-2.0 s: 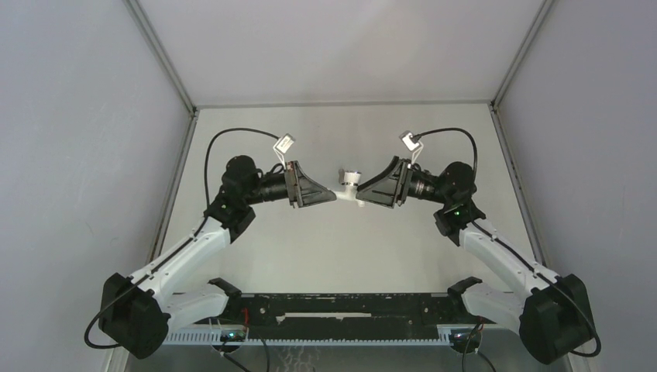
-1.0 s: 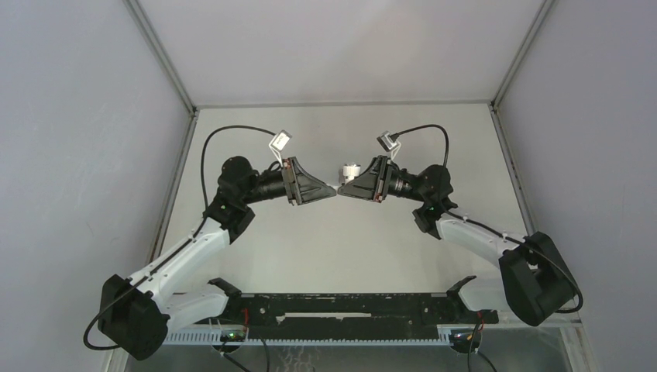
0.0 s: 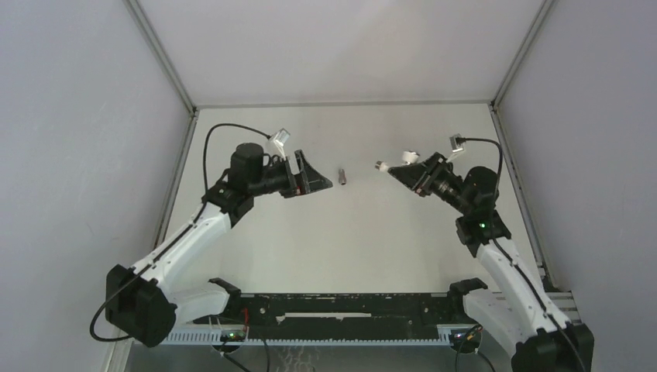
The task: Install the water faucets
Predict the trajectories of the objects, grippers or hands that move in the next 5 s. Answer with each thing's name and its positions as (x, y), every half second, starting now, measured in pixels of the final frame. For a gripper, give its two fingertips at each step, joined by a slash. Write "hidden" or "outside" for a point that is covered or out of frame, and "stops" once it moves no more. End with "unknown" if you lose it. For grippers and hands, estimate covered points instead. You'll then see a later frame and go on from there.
white plastic faucet: (403, 168) (428, 179) (427, 183) (427, 183) (425, 184) (424, 184) (407, 190) (379, 199) (367, 216) (358, 234) (352, 253)
metal tee fitting: (342, 177) (342, 177) (342, 177) (342, 177) (342, 177) (342, 177) (336, 178) (326, 181) (315, 204) (314, 222) (315, 227)
robot's left gripper: (314, 188)/(331, 184) (322, 175)/(349, 173) (335, 176)/(351, 175) (337, 183)/(347, 183) (337, 181)/(347, 181) (341, 180)/(344, 180) (344, 175)/(347, 175) (327, 175)/(328, 174) (316, 212)/(316, 210) (315, 230)/(315, 229) (317, 233)/(317, 232)
robot's right gripper: (389, 170)/(392, 171) (415, 179)/(421, 181) (415, 184)/(421, 186) (415, 185)/(420, 187) (413, 186)/(418, 188) (412, 187)/(418, 188) (403, 192)/(408, 192) (370, 201)/(375, 195) (357, 218)/(363, 210) (355, 236)/(360, 228) (345, 254)/(349, 246)

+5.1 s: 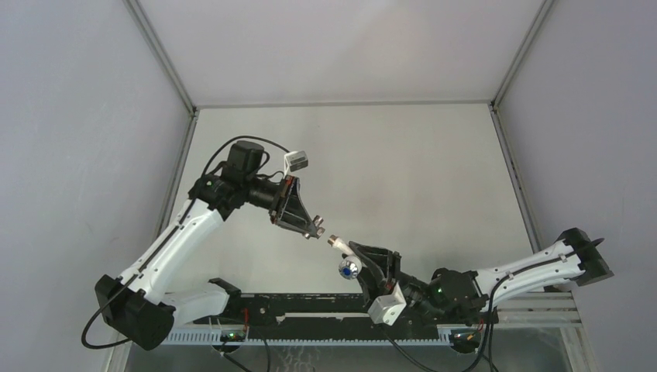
white plastic faucet: (350, 257) (345, 256) (343, 254) (356, 235) (384, 192) (397, 189) (397, 189) (399, 186) (400, 181) (394, 180) (388, 183)
metal tee fitting: (315, 228) (317, 228) (318, 227) (315, 219) (305, 197) (300, 189) (306, 190) (310, 188) (313, 186) hidden hidden
robot's left gripper: (317, 233)/(317, 232) (319, 234)/(319, 233) (320, 233)/(320, 232) (319, 219)/(319, 218) (308, 194)/(312, 194) (297, 188)/(301, 189) (307, 192)/(310, 193) (305, 187)/(324, 195) (298, 157)/(325, 163) (330, 177)/(348, 193) (349, 180)/(363, 213)
robot's right gripper: (343, 254)/(348, 246) (339, 251)/(344, 243) (335, 250)/(340, 242) (346, 235)/(352, 227) (374, 198)/(382, 195) (391, 194)/(398, 193) (387, 196)/(394, 195) (388, 198)/(395, 197) (389, 183)/(394, 183) (376, 183)/(377, 183) (376, 186)/(376, 187)

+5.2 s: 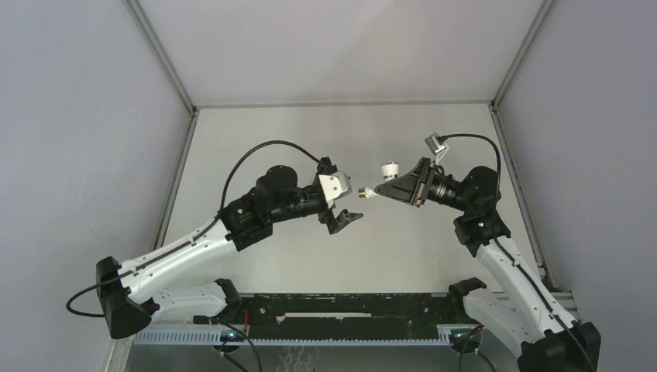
white plastic faucet: (386, 184) (385, 187) (385, 187) (385, 187) (384, 195) (384, 196) (384, 198) (383, 198) (387, 196) (406, 189) (418, 185)
robot's left gripper: (351, 180)/(363, 214) (360, 180)/(367, 205) (366, 183)/(371, 202) (368, 190)/(370, 199) (366, 197)/(367, 206) (366, 199)/(367, 208) (366, 201)/(366, 211) (365, 201)/(365, 210) (362, 182)/(367, 217) (305, 156)/(329, 166) (301, 178)/(328, 180)
robot's right gripper: (375, 188)/(375, 188) (374, 192)/(374, 191) (374, 192)/(374, 192) (374, 192)/(374, 192) (373, 202)/(372, 202) (367, 205)/(367, 205) (367, 206)/(367, 207) (367, 207)/(367, 207) (369, 206)/(370, 205) (389, 193)/(393, 194) (401, 190)/(407, 191)

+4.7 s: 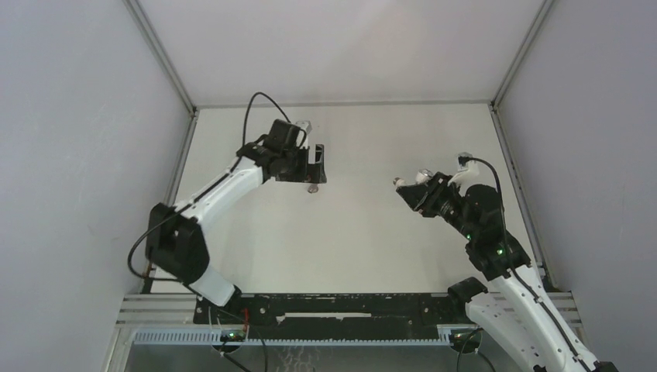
white plastic faucet: (417, 185) (420, 186) (416, 184) (414, 185) (408, 186) (380, 208) (372, 228) (362, 248) (356, 255) (350, 255) (348, 255)
metal tee fitting: (313, 186) (313, 186) (313, 186) (315, 186) (317, 185) (325, 187) (321, 201) (319, 218) (319, 229) stops
robot's left gripper: (298, 179)/(325, 180) (304, 181)/(326, 185) (311, 187)/(321, 190) (313, 189)/(319, 191) (320, 186)/(322, 186) (331, 183)/(332, 183) (323, 206)/(323, 205) (321, 227)/(321, 226) (322, 236)/(322, 235) stops
robot's right gripper: (398, 189)/(404, 190) (402, 190)/(408, 192) (399, 190)/(406, 192) (399, 191)/(405, 193) (393, 192)/(399, 192) (364, 210)/(369, 204) (357, 227)/(362, 216) (349, 251)/(352, 240) (345, 247)/(349, 239) (342, 248)/(345, 240) (340, 247)/(343, 239)

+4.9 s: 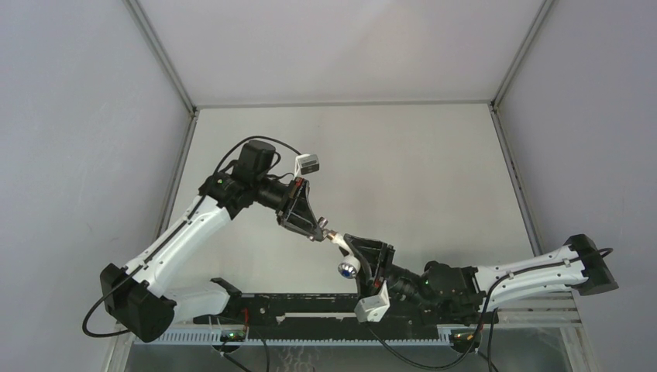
white plastic faucet: (348, 255) (347, 256) (346, 256) (346, 254) (347, 252) (348, 251) (352, 247) (359, 237) (366, 221) (367, 207) (365, 203)
metal tee fitting: (319, 230) (319, 230) (319, 229) (321, 226) (322, 224) (322, 224) (322, 222) (325, 218) (330, 211) (330, 205) (327, 205)
robot's left gripper: (323, 238)/(323, 237) (323, 238)/(323, 237) (324, 236)/(324, 235) (328, 230)/(328, 229) (327, 230)/(327, 230) (326, 232)/(326, 231) (325, 233)/(325, 232) (329, 225)/(329, 225) (335, 216)/(335, 217) stops
robot's right gripper: (340, 246)/(343, 239) (338, 247)/(341, 240) (339, 247)/(341, 239) (340, 244)/(343, 236) (338, 241)/(342, 234) (337, 241)/(341, 233) (336, 243)/(340, 233) (341, 235)/(346, 224) (347, 224)/(350, 214) (351, 214)/(351, 208) (348, 215)/(347, 210)

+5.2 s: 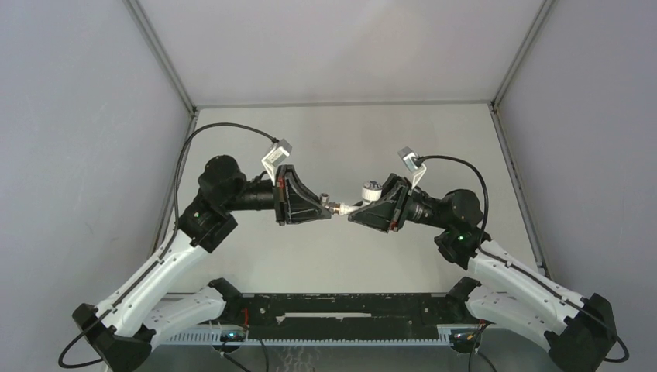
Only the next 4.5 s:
white plastic faucet: (364, 202) (358, 198) (355, 192) (356, 191) (355, 191) (353, 188) (353, 190) (351, 193) (344, 194) (328, 182)
metal tee fitting: (326, 206) (323, 205) (322, 204) (326, 207) (331, 206) (334, 204) (333, 207) (331, 211) (321, 212) (300, 200)
robot's left gripper: (332, 211)/(332, 213) (331, 209)/(331, 213) (331, 205)/(332, 209) (333, 206)/(335, 210) (330, 200)/(332, 203) (332, 198)/(333, 201) (331, 199)/(332, 202) (330, 205)/(331, 208) (322, 208)/(324, 211) (304, 199)/(306, 202)
robot's right gripper: (347, 214)/(346, 209) (345, 212)/(343, 209) (344, 204)/(342, 204) (346, 200)/(346, 204) (344, 192)/(346, 199) (343, 186)/(345, 194) (342, 187)/(344, 194) (339, 185)/(344, 199) (350, 177)/(358, 198) (375, 200)/(380, 188)

